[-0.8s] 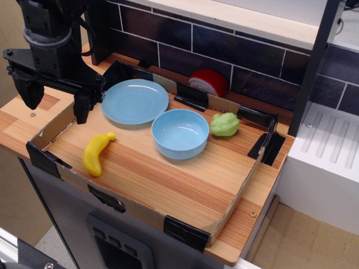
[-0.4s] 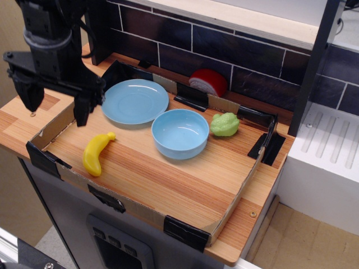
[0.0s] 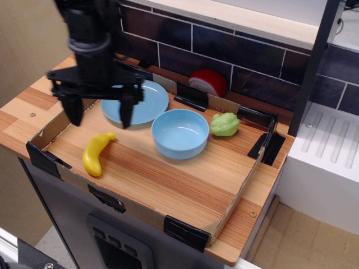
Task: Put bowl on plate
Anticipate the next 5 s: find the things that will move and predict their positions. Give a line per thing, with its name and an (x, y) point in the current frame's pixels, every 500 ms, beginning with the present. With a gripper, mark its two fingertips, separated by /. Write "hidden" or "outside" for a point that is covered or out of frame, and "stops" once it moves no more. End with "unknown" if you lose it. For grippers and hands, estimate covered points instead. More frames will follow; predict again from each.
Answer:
light blue bowl: (180, 134) (180, 134) (180, 134) (180, 134) (178, 133) (152, 105) (132, 88) (123, 87) (127, 89) stops
black robot gripper: (76, 125)/(126, 128) (118, 134)/(166, 128) (133, 143)/(178, 137) (143, 145)/(170, 142) (148, 144)/(159, 141) (123, 118)/(133, 114) (105, 102)/(115, 97) (98, 100)/(107, 95) (96, 95)/(119, 89) (95, 80)/(132, 69) (94, 66)/(140, 53)

